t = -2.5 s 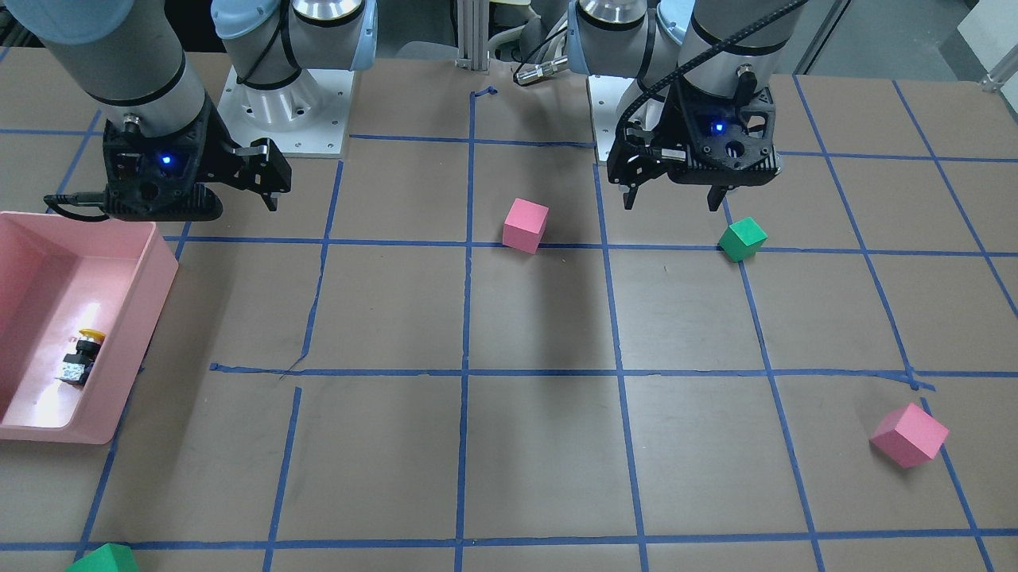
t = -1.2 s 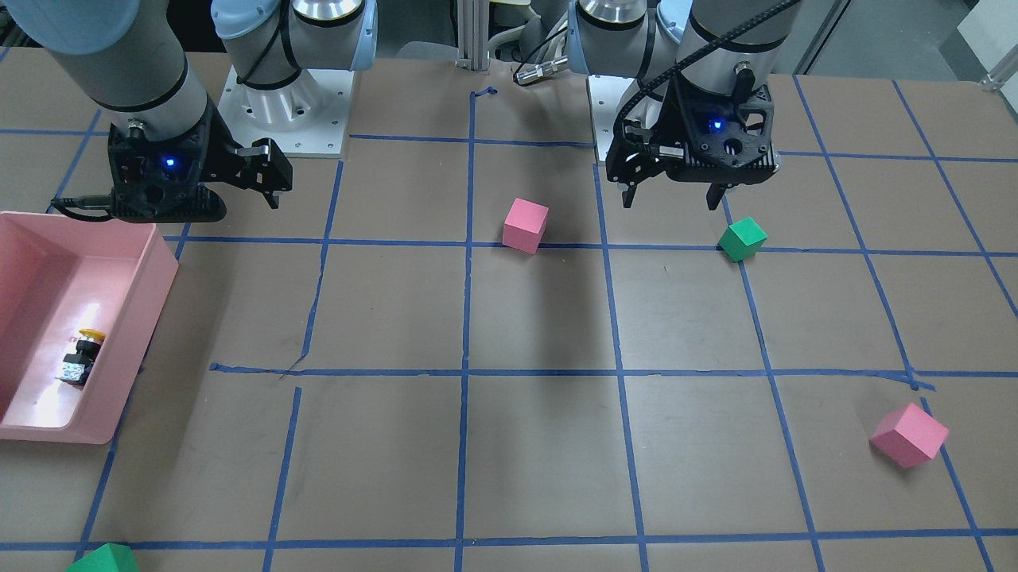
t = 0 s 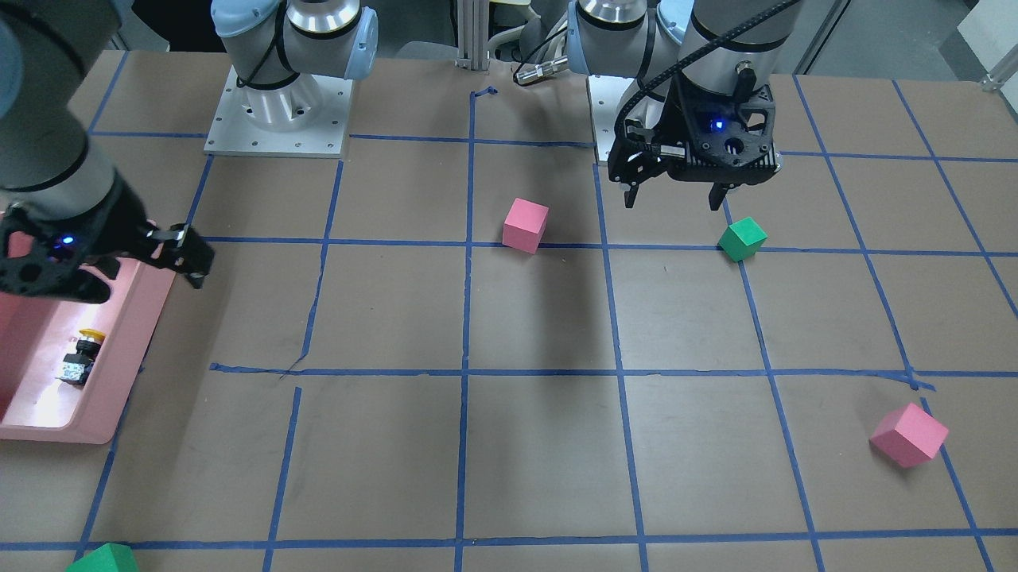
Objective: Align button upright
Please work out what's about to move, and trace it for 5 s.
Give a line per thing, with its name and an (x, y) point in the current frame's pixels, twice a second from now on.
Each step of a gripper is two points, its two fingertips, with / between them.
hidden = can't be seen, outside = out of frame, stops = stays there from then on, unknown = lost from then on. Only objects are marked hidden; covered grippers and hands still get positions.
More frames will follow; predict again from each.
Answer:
robot's right gripper: (197, 281)/(118, 273) (86, 322)/(12, 307) (46, 333)/outside (68, 341)/(5, 331) (80, 348)/(19, 338) (92, 342)/(46, 332) (57, 334)/(56, 333) (16, 332)/(14, 331) (10, 330)/(6, 329) (65, 312)/(7, 301) (81, 313)/(19, 302)

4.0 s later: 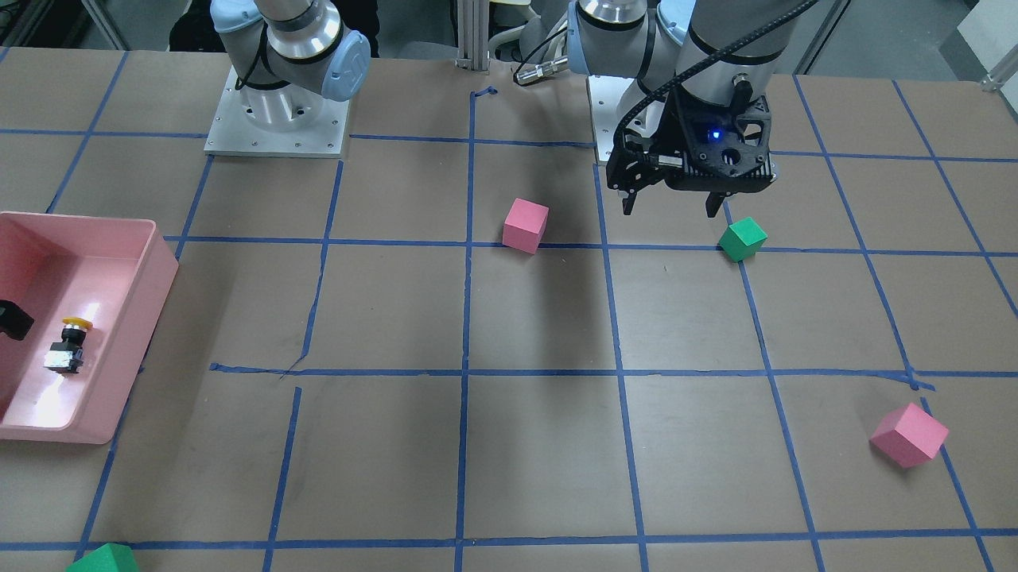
robot's right gripper: (8, 330)/(4, 329) (65, 312)/(8, 302) (79, 313)/(17, 302) (109, 313)/(52, 303) (109, 319)/(68, 313) (76, 320)/(75, 320) (41, 322)/(41, 322) (12, 326)/(10, 325) (45, 343)/(2, 336) (62, 367)/(2, 356) (72, 375)/(28, 367)

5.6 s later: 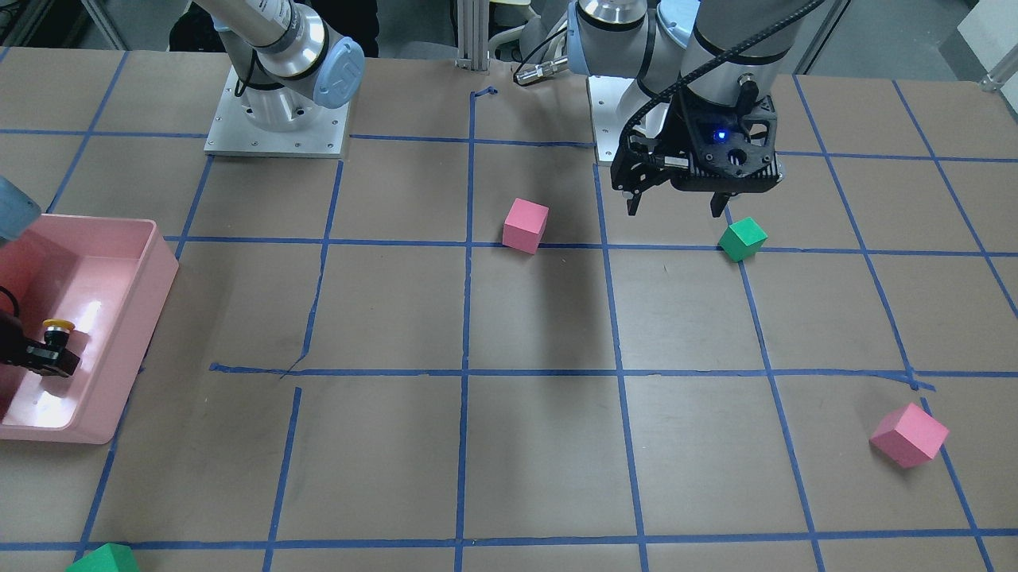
black push button with yellow cap: (56, 348) (95, 348) (134, 349) (173, 350) hidden hidden hidden hidden hidden hidden (479, 408)
robot's right gripper: (64, 369)/(38, 364) (38, 357)/(10, 350) (34, 353)/(2, 347) (183, 383)/(151, 379) (362, 409)/(334, 406) (437, 423)/(410, 419) (484, 430)/(458, 424) (490, 429)/(464, 423) (505, 428)/(448, 417) (452, 404)/(385, 396) (292, 336)/(216, 326)

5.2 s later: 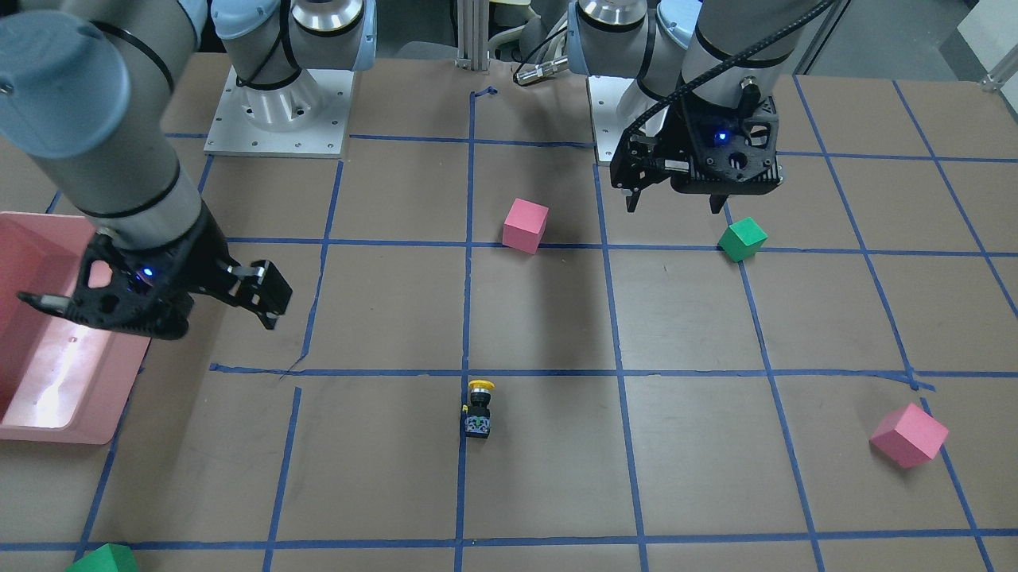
robot's left gripper: (707, 209)/(630, 209) (672, 250)/(600, 254) (571, 287)/(506, 294) (528, 313)/(464, 323) (500, 335)/(437, 342) (489, 336)/(428, 344) (486, 337)/(425, 345) (486, 350)/(425, 356) (492, 363)/(434, 364) (503, 381)/(449, 380) (506, 389)/(452, 388)
robot's right gripper: (259, 304)/(180, 292) (244, 260)/(162, 245) (243, 252)/(160, 237) (288, 266)/(205, 258) (296, 268)/(213, 269) (300, 263)/(219, 267) (302, 265)/(223, 269) (304, 265)/(224, 270) (305, 247)/(227, 252) (328, 244)/(253, 251) (327, 242)/(248, 249)

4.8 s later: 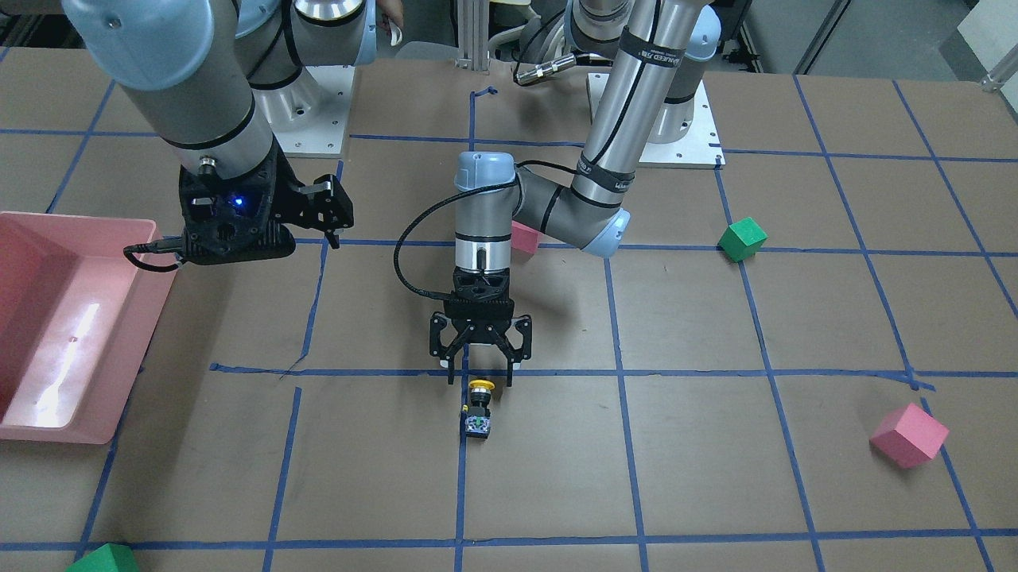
black push button with yellow cap: (479, 408) (479, 408) (482, 409) (493, 410) (485, 383) (476, 358) (469, 340) (468, 345) (466, 350) stops
robot's left gripper: (505, 387)/(451, 386) (508, 393)/(456, 392) (499, 402)/(460, 400) (505, 404)/(479, 404) (501, 373)/(473, 378) (486, 328)/(463, 338) (472, 340)/(452, 353) (462, 348)/(446, 367) (466, 337)/(452, 358) (484, 331)/(454, 371) (573, 291)/(519, 323)
robot's right gripper: (333, 243)/(257, 252) (315, 242)/(236, 248) (308, 240)/(227, 245) (307, 239)/(225, 244) stops

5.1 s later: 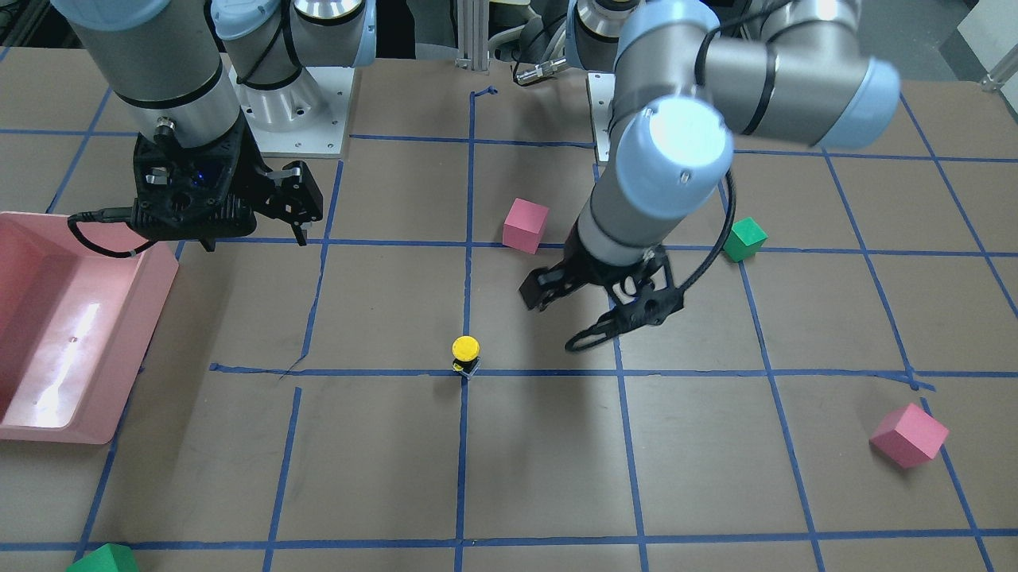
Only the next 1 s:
robot's left gripper: (594, 281)/(535, 308) (666, 239)/(593, 248) (666, 234)/(591, 235)

